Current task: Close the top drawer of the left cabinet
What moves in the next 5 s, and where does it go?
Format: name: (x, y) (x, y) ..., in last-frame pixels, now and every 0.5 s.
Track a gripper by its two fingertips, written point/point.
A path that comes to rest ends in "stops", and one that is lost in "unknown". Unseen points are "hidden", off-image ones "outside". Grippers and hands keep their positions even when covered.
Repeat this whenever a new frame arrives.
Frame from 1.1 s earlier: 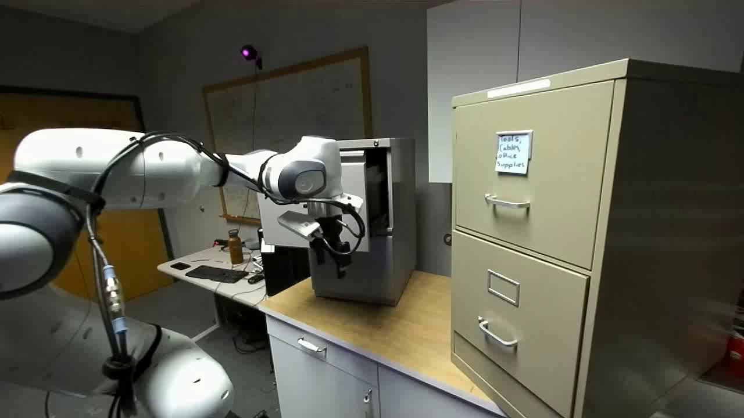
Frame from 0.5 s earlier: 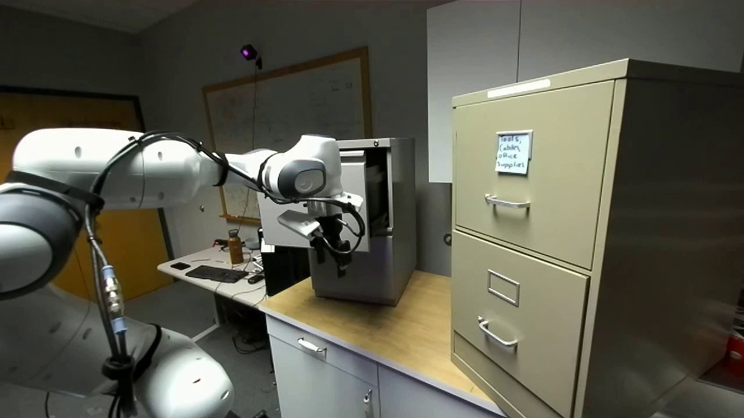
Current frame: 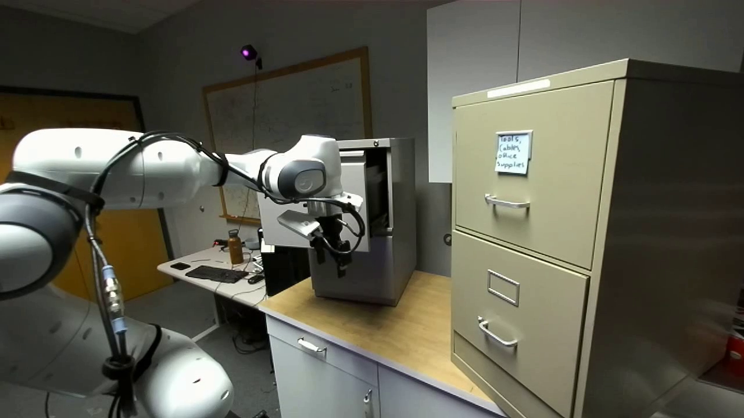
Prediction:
gray filing cabinet drawer: (324, 199) (324, 199) (324, 199) (324, 199) (324, 199) (324, 199) (325, 198) (330, 196) (339, 192) (348, 189) (352, 188)
gripper: (341, 276)/(322, 263) (341, 276)/(322, 263) (341, 276)/(322, 263) (341, 276)/(322, 264) (341, 258)/(322, 247) (327, 224)/(315, 219) (312, 197)/(312, 197) (302, 187)/(302, 187) (299, 175)/(299, 175) (311, 170)/(311, 170) (317, 168)/(317, 168)

